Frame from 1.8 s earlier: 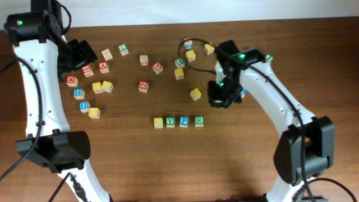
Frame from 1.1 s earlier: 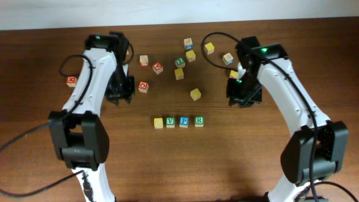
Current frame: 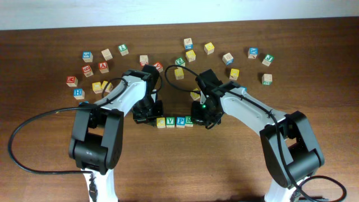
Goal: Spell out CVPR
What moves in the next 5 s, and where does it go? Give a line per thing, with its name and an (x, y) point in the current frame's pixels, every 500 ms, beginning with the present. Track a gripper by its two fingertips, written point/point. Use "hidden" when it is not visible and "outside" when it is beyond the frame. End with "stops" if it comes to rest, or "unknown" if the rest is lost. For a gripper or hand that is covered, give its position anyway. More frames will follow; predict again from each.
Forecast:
robot's left gripper: (155, 125)/(155, 125) (157, 126)/(157, 126) (142, 122)/(142, 122) (135, 121)/(136, 121) (135, 121)/(136, 121) (154, 125)/(154, 125) (157, 124)/(157, 124) (150, 125)/(159, 124) (115, 115)/(129, 110) (102, 115)/(130, 105) (101, 114)/(129, 105)
robot's right gripper: (195, 122)/(195, 122) (198, 124)/(198, 124) (189, 109)/(189, 109) (186, 115)/(186, 114) (187, 115)/(187, 115) (195, 120)/(195, 120) (192, 119)/(193, 119) (195, 117)/(198, 118) (224, 109)/(234, 110) (240, 137)/(274, 138) (236, 109)/(267, 104)

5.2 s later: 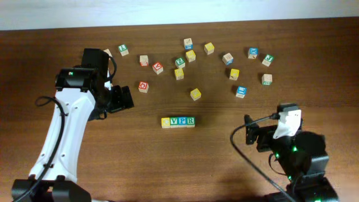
robot's left gripper: (101, 115)/(129, 105) (101, 115)/(129, 105) (101, 115)/(129, 105) (101, 115)/(129, 105) (100, 112)/(129, 102) (98, 142)/(128, 142) (90, 127)/(121, 128) (86, 130)/(116, 127) stops
robot's right gripper: (247, 115)/(277, 111) (244, 121)/(273, 114) (242, 124)/(270, 120) stops

